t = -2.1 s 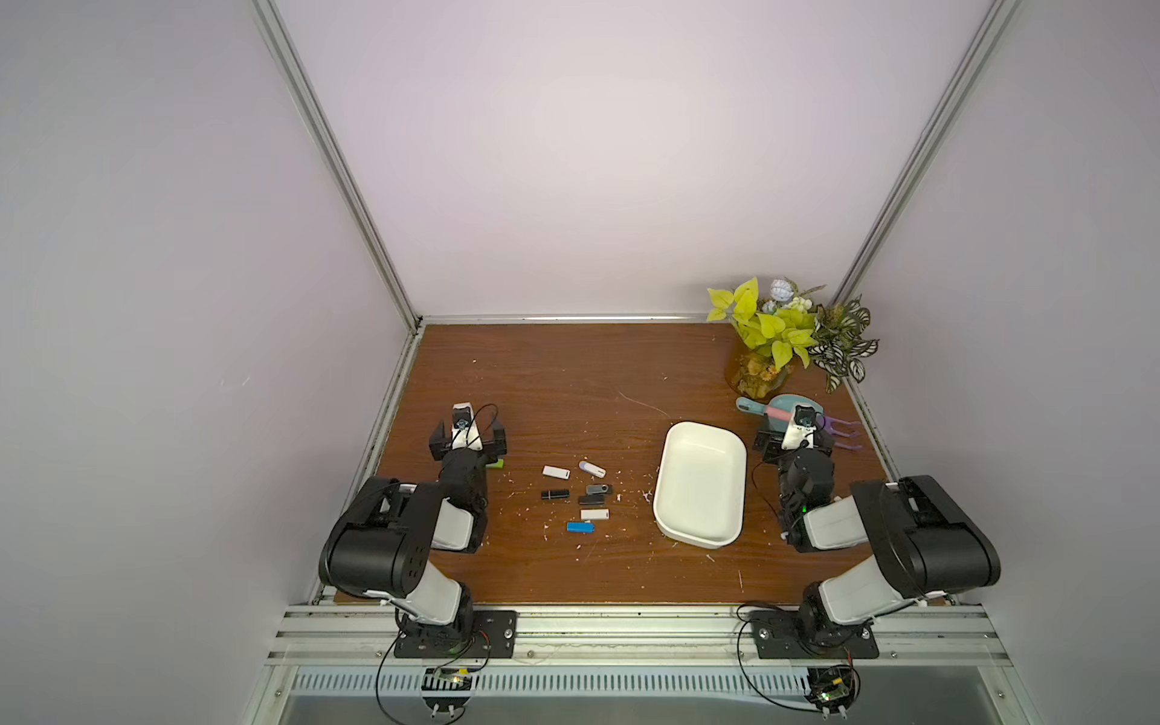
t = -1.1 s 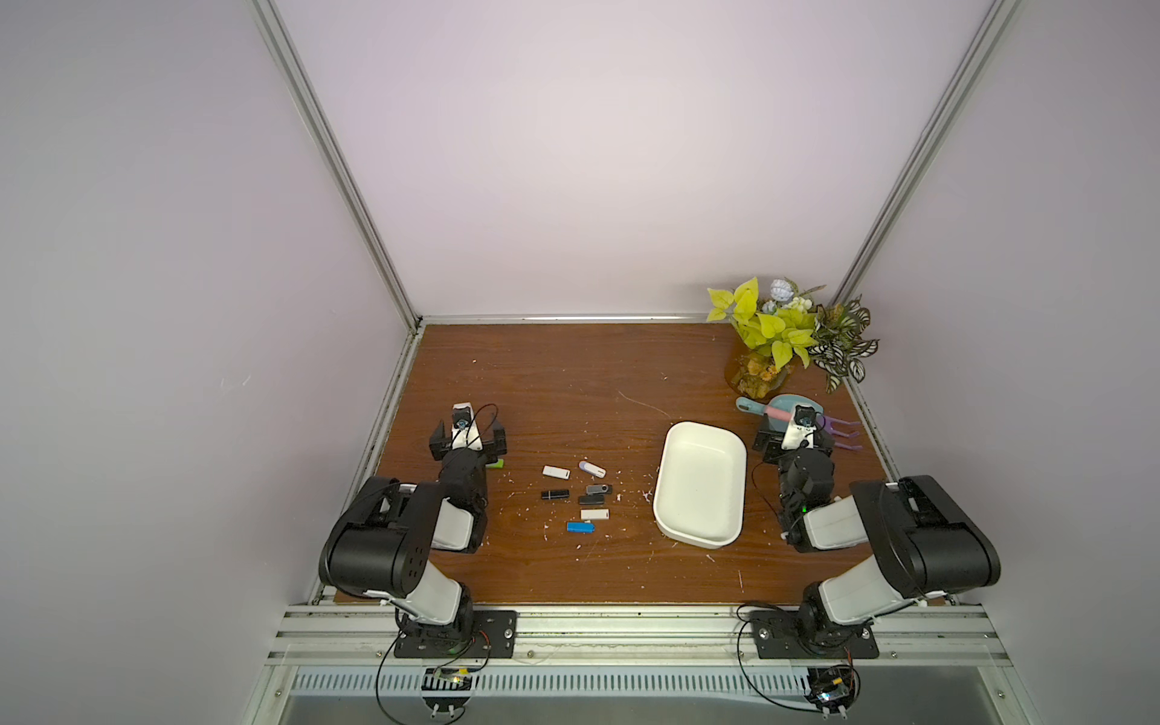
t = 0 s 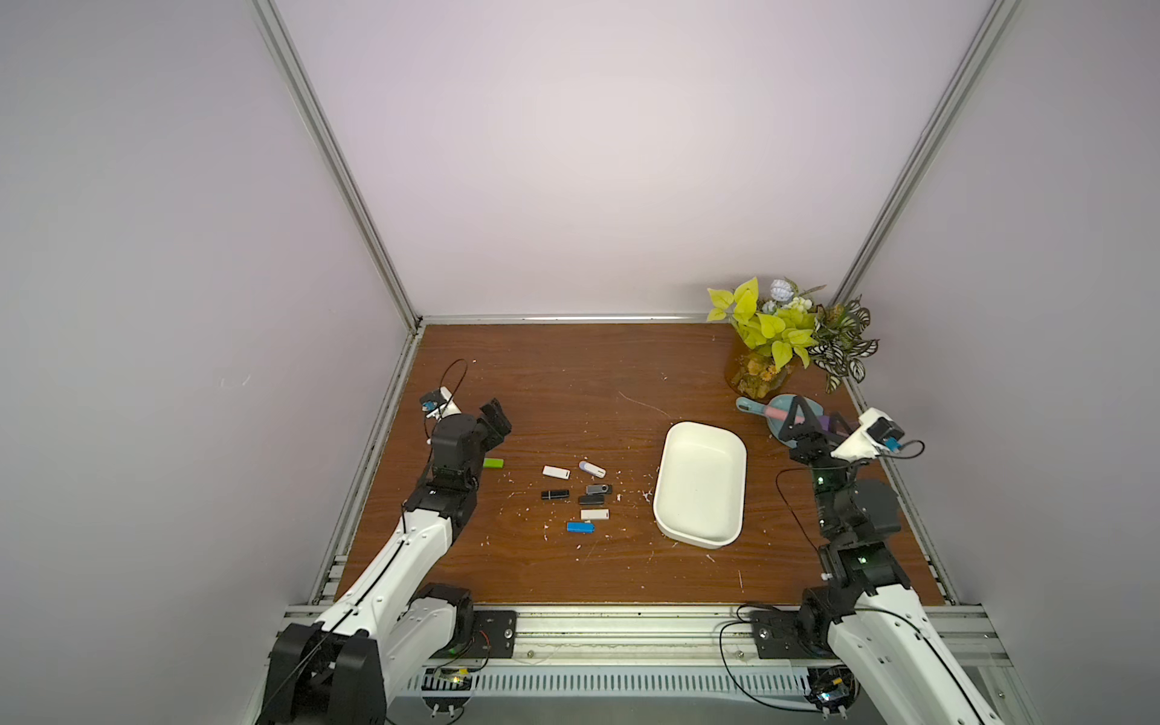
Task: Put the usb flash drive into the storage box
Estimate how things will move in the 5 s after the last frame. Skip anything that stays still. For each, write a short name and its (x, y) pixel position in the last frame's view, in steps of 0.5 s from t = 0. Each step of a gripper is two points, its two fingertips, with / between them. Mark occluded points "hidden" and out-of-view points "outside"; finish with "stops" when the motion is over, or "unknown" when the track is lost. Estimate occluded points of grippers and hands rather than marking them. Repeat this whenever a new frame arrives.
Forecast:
white storage box: (700, 484) (700, 484) (700, 484) (700, 484) (700, 484) (700, 484) (701, 484) (701, 480) (701, 470) (689, 460) (691, 457)
robot's left gripper: (465, 423)/(495, 402) (475, 471)/(503, 450) (485, 467)/(507, 451) (499, 454)/(503, 452) (590, 418)/(594, 417) (710, 444)/(714, 444) (728, 457)/(732, 458) (734, 445)/(737, 445) (711, 431)/(715, 430) (672, 424)/(675, 423) (707, 423)/(710, 422)
robot's right gripper: (795, 396)/(831, 411) (733, 416)/(760, 420) (735, 418)/(764, 423) (738, 416)/(766, 420) (741, 417)/(771, 423) (759, 422)/(791, 432) (765, 427)/(797, 440) stops

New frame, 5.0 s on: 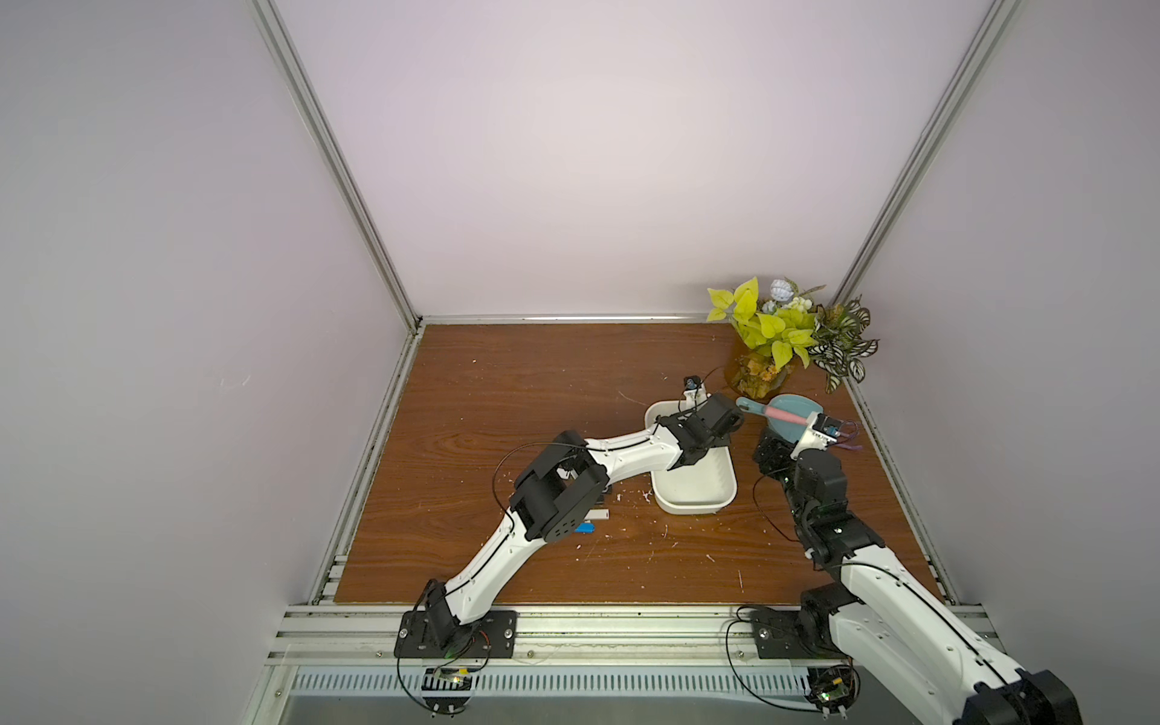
blue usb flash drive: (580, 527) (580, 527) (580, 527) (580, 527) (580, 527) (580, 527) (580, 527) hidden hidden (614, 459) hidden
robot's left gripper: (707, 423)/(710, 422) (702, 427)/(713, 425) (693, 411)/(709, 409) (530, 440)/(553, 437) (489, 451)/(517, 446) stops
robot's right gripper: (765, 427)/(795, 441) (765, 427)/(795, 441) (763, 425)/(792, 438) (662, 417)/(685, 406) (583, 525)/(594, 497) (576, 533)/(582, 508) (574, 538)/(578, 516) (576, 541)/(579, 524) (576, 537)/(577, 529) (614, 460)/(618, 454) (694, 452)/(700, 450)

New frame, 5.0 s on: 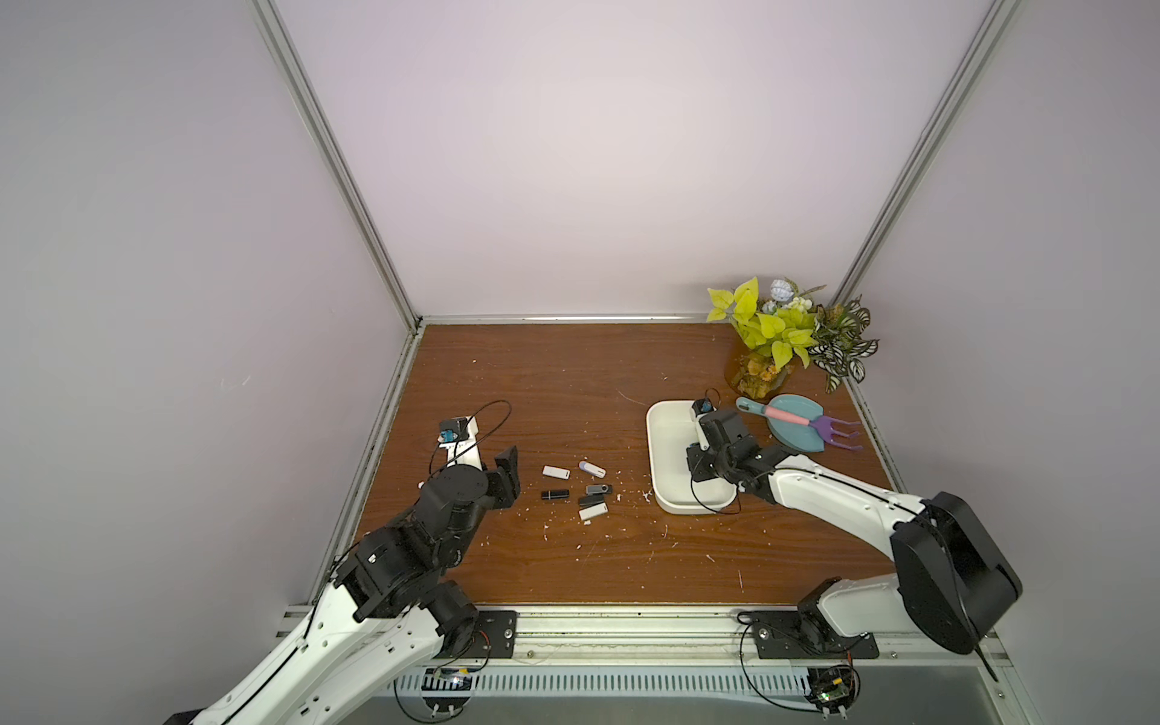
robot's left gripper: (483, 454)/(515, 448) (481, 454)/(513, 448) (482, 454)/(514, 448) (482, 454)/(514, 448) (483, 454)/(515, 449) (543, 471)/(567, 471) (578, 487)/(600, 488) (579, 514)/(600, 515) (587, 507)/(608, 511) (603, 518)/(623, 526) (617, 514)/(632, 521)
robot's right gripper: (694, 452)/(700, 450) (701, 457)/(708, 457) (704, 467)/(711, 466) (710, 469)/(717, 468) (700, 456)/(716, 454) (710, 428)/(729, 426) (723, 433)/(743, 433) (731, 430)/(752, 431) stops

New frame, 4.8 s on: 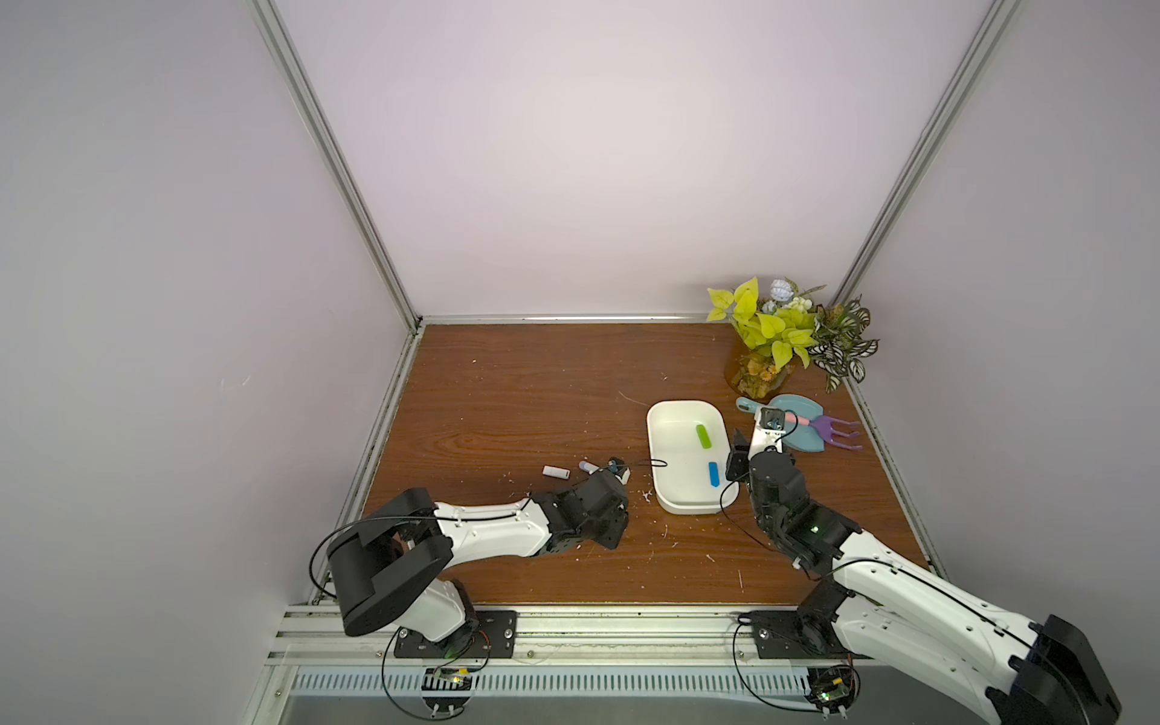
robot's left gripper: (611, 516)/(629, 524) (615, 515)/(625, 520) (613, 519)/(617, 521) (621, 518)/(624, 520) (684, 442)/(687, 443) (696, 426)/(699, 426) (695, 435)/(697, 434) (691, 437)/(694, 437) (689, 439)/(697, 437) (691, 435)/(702, 433) (590, 398)/(605, 395)
robot's right gripper: (735, 429)/(758, 431) (735, 429)/(758, 431) (735, 430)/(757, 432) (735, 429)/(757, 431) (752, 427)/(775, 432) (757, 430)/(780, 436) (756, 430)/(778, 435) (755, 430)/(777, 435) (753, 430)/(776, 435) (754, 429)/(776, 435) (699, 433)/(719, 431)

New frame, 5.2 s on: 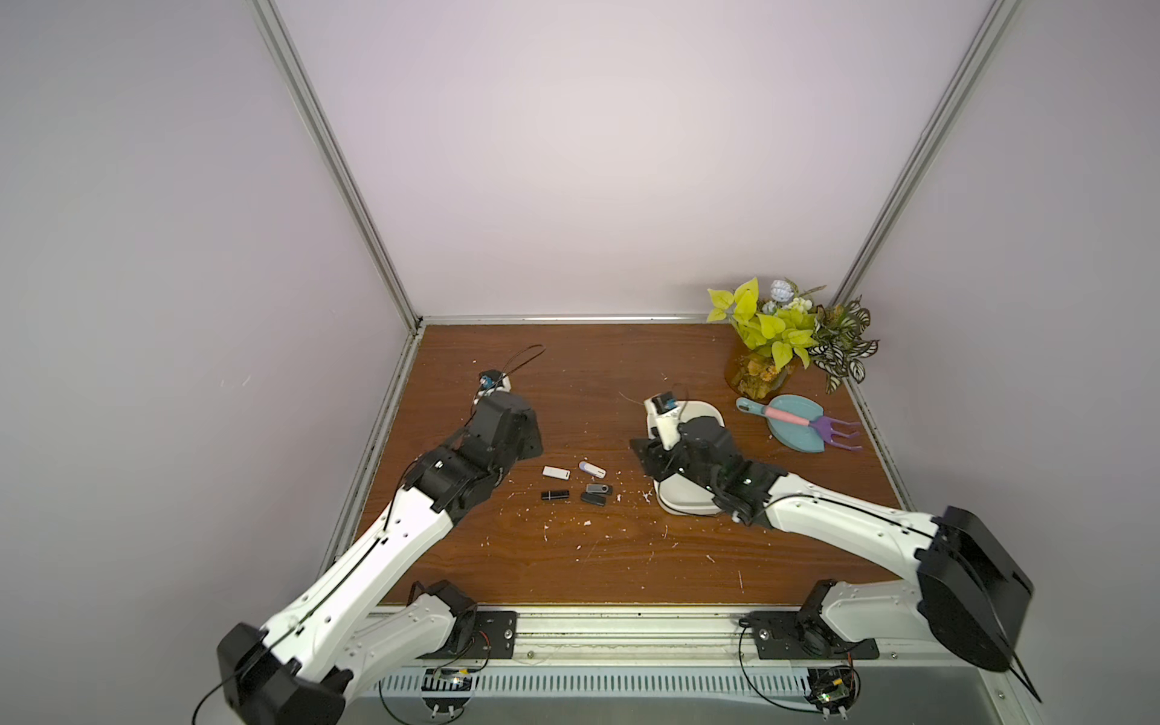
robot's left gripper: (515, 425)/(536, 419) (458, 449)/(490, 438) (459, 451)/(491, 440) (459, 451)/(492, 440) (461, 451)/(493, 441) (461, 451)/(494, 441) (463, 451)/(496, 441) (471, 452)/(504, 444) stops
robot's right gripper: (632, 440)/(652, 429) (560, 463)/(579, 445) (548, 473)/(562, 456) (552, 474)/(559, 465) (557, 475)/(562, 468) (563, 434)/(569, 428) (685, 440)/(693, 439) (689, 467)/(697, 466) (697, 466)/(705, 466) stops

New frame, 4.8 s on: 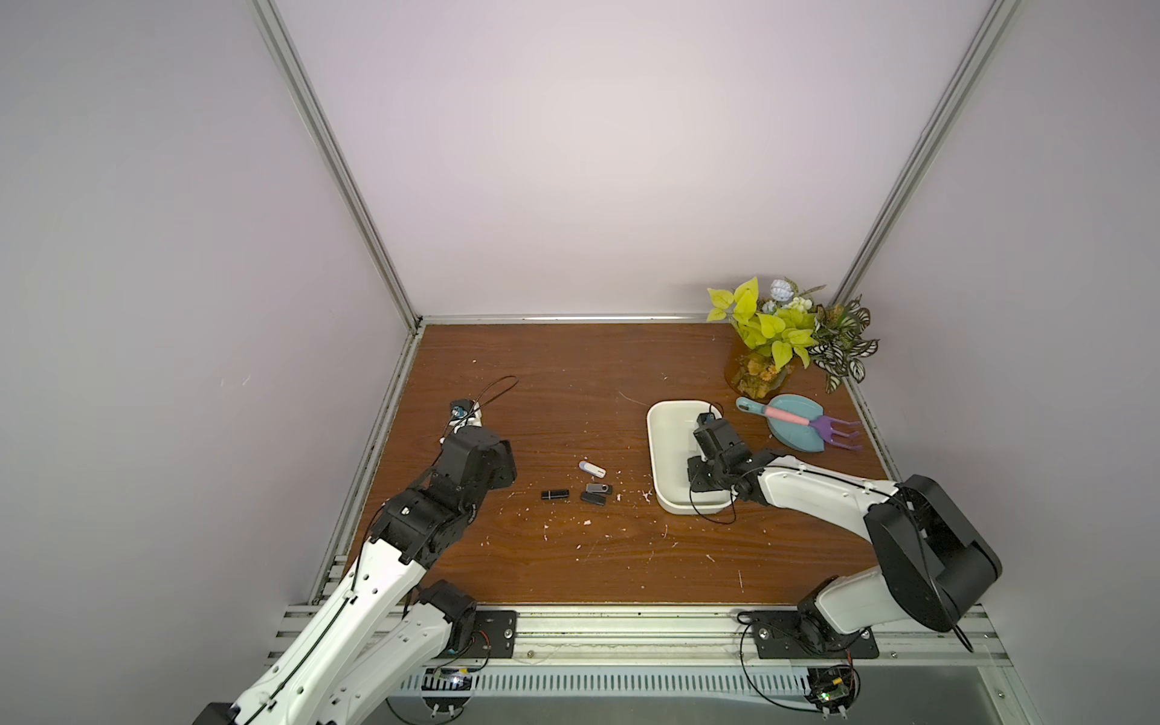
robot's left gripper: (474, 451)/(507, 443) (481, 453)/(513, 447) (539, 464)/(562, 461) (554, 479)/(574, 477) (560, 500)/(580, 499) (564, 503)/(579, 503) (568, 501)/(571, 501) (617, 438)/(620, 438) (692, 432)/(695, 432) (686, 440)/(689, 440) (676, 436)/(681, 436)
robot's right gripper: (695, 469)/(705, 468) (686, 445)/(706, 443) (706, 447)/(725, 444) (707, 446)/(726, 444) (706, 447)/(725, 444) (706, 447)/(724, 444) (706, 447)/(725, 444) (726, 445)/(746, 446) (760, 447)/(780, 453) stops

